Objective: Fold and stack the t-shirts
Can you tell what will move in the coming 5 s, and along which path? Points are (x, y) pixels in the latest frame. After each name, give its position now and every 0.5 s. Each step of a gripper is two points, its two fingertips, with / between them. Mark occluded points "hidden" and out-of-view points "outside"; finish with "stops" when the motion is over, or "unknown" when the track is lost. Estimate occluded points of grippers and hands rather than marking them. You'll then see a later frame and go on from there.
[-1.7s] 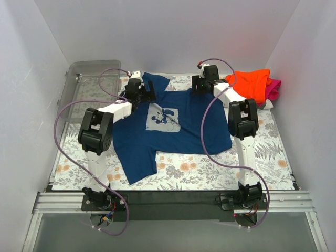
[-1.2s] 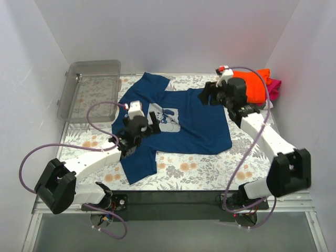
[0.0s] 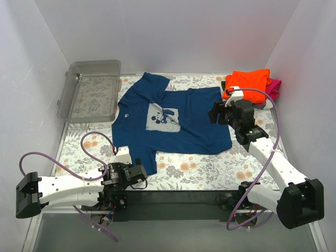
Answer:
navy t-shirt with cartoon print: (167, 124) (167, 124) (167, 124) (167, 124) (168, 122) (169, 119) stops
robot's left gripper: (124, 177)/(140, 174) (130, 181)/(139, 179) (130, 183)/(134, 182) (131, 182)/(131, 182) (134, 161)/(134, 161) (141, 145)/(141, 145) (139, 135)/(139, 135) (140, 136)/(140, 136) (139, 137)/(139, 137) (140, 139)/(140, 139) (141, 138)/(141, 138)
robot's right gripper: (210, 112)/(220, 111) (210, 112)/(220, 111) (209, 112)/(220, 111) (209, 113)/(219, 111) (210, 117)/(220, 116) (215, 140)/(225, 140) (221, 145)/(231, 146) (225, 148)/(226, 148) (218, 131)/(219, 131) (219, 127)/(226, 127) (221, 138)/(228, 139)

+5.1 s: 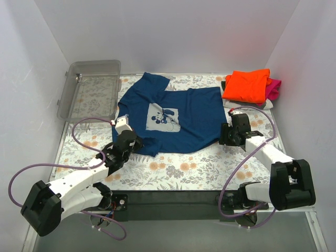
robot's left gripper: (141, 138)/(141, 138) (141, 138)/(141, 138) (140, 138)/(140, 138) (140, 139)/(140, 139) (139, 140)/(139, 140) (139, 140)/(139, 140) (139, 142)/(139, 142) (139, 142)/(139, 142) (136, 141)/(136, 141) (132, 136)/(132, 136) (129, 130)/(129, 130)
robot's right gripper: (220, 141)/(227, 141) (219, 139)/(224, 139) (218, 135)/(223, 135) (217, 132)/(222, 132) (216, 130)/(219, 130) (216, 127)/(217, 127) (211, 123)/(217, 123) (210, 125)/(216, 126) (214, 126)/(214, 126) (222, 126)/(222, 126) (227, 129)/(227, 129)

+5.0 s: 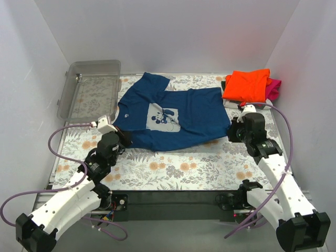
robot's left gripper: (130, 131)/(130, 131) (129, 134)/(129, 134) (124, 135)/(124, 135) (128, 134)/(128, 134) (134, 128)/(134, 128) (125, 116)/(125, 116) (127, 104)/(127, 104) (127, 109)/(127, 109) (129, 100)/(129, 100) (130, 97)/(130, 97) (122, 102)/(135, 97)
robot's right gripper: (227, 132)/(227, 132) (228, 139)/(228, 139) (226, 142)/(226, 142) (223, 140)/(223, 140) (221, 132)/(221, 132) (221, 122)/(221, 122) (224, 112)/(224, 112) (224, 117)/(224, 117) (224, 116)/(224, 116) (224, 116)/(224, 116) (220, 113)/(228, 113)

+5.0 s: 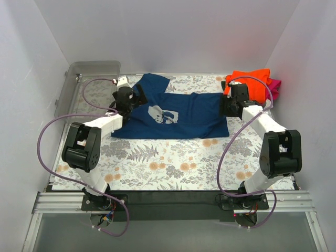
robot's left gripper: (131, 100)/(145, 95) (136, 122)/(150, 117) (133, 132)/(147, 126) (132, 133)/(146, 127) (128, 136)/(142, 129) (126, 136)/(140, 129) (126, 136)/(140, 129) (123, 136)/(137, 129) (122, 135)/(136, 127) (130, 111)/(145, 105) (140, 104)/(150, 102)
robot's right gripper: (221, 113)/(230, 113) (224, 129)/(228, 129) (226, 132)/(228, 132) (226, 133)/(226, 133) (235, 133)/(235, 133) (227, 133)/(233, 134) (226, 135)/(228, 135) (233, 133)/(233, 133) (234, 135)/(235, 135) (230, 121)/(237, 122) (224, 121)/(231, 121)

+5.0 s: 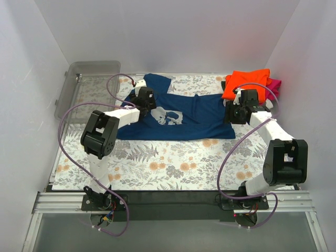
robot's left gripper: (140, 105)/(150, 103) (142, 110)/(146, 109) (144, 108)/(144, 108) (144, 99)/(144, 99) (144, 98)/(144, 98) (144, 101)/(144, 101) (144, 103)/(144, 103) (143, 103)/(143, 103) (142, 102)/(142, 102) (143, 99)/(143, 99) (142, 92)/(149, 91)
robot's right gripper: (224, 121)/(231, 121) (223, 119)/(230, 120) (223, 119)/(230, 119) (222, 119)/(229, 119) (220, 116)/(226, 116) (220, 114)/(226, 115) (223, 115)/(224, 115) (225, 115)/(225, 115) (229, 114)/(229, 114) stops

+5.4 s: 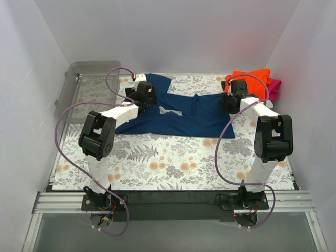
navy t-shirt with cartoon print: (174, 109) (174, 109) (174, 109) (174, 109) (174, 109) (174, 109) (174, 109) (174, 110) (175, 112) (174, 119) (174, 123)
robot's left gripper: (135, 100)/(150, 98) (129, 125)/(144, 121) (125, 132)/(140, 127) (122, 132)/(137, 127) (122, 133)/(137, 127) (130, 126)/(144, 121) (134, 129)/(143, 126) (135, 130)/(136, 130) (138, 134)/(138, 134) (135, 145)/(135, 145) (128, 151)/(141, 146)
robot's right gripper: (222, 112)/(230, 112) (223, 127)/(232, 128) (224, 132)/(233, 133) (224, 134)/(233, 135) (228, 134)/(228, 134) (228, 134)/(228, 134) (228, 134)/(228, 134) (228, 134)/(228, 134) (229, 139)/(229, 139) (230, 144)/(230, 144) (229, 146)/(236, 146)

